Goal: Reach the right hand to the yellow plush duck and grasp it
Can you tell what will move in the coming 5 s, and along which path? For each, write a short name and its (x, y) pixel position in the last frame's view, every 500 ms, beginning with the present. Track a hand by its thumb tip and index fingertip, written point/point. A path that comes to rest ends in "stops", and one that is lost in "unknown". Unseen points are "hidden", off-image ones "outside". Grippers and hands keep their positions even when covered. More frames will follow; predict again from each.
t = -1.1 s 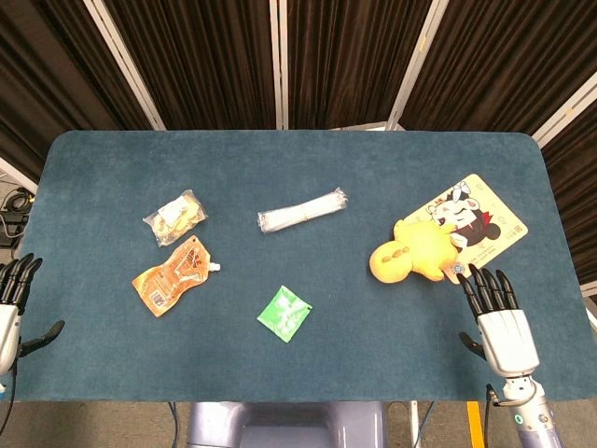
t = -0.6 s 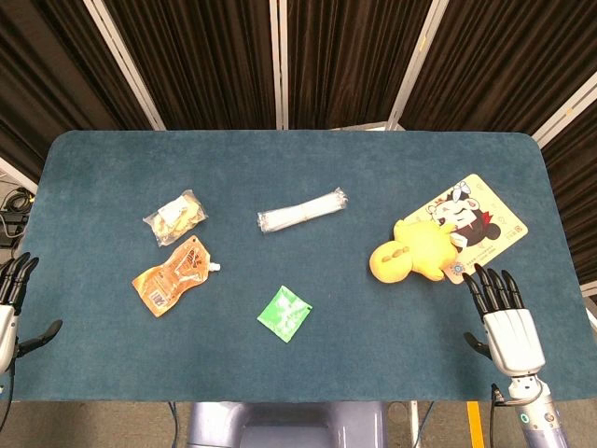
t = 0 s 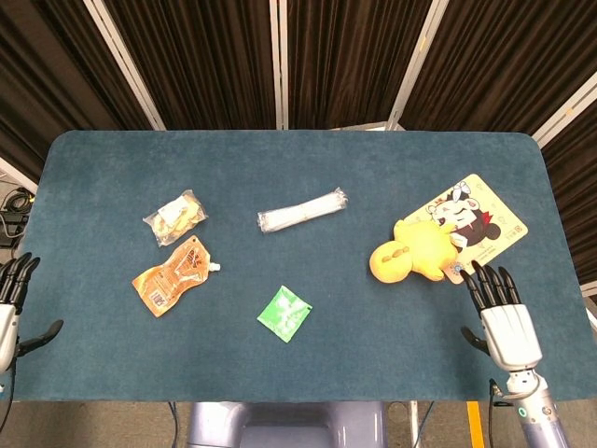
right robot hand: (463, 328)/(461, 271) (445, 286)/(433, 242) (422, 277)/(409, 236) (409, 275)/(395, 235) (418, 261)/(412, 221) (423, 265)/(416, 225) (410, 275)/(399, 237) (417, 273)/(408, 233) (435, 279)/(430, 235) (449, 316)/(444, 265) (457, 338)/(452, 283)

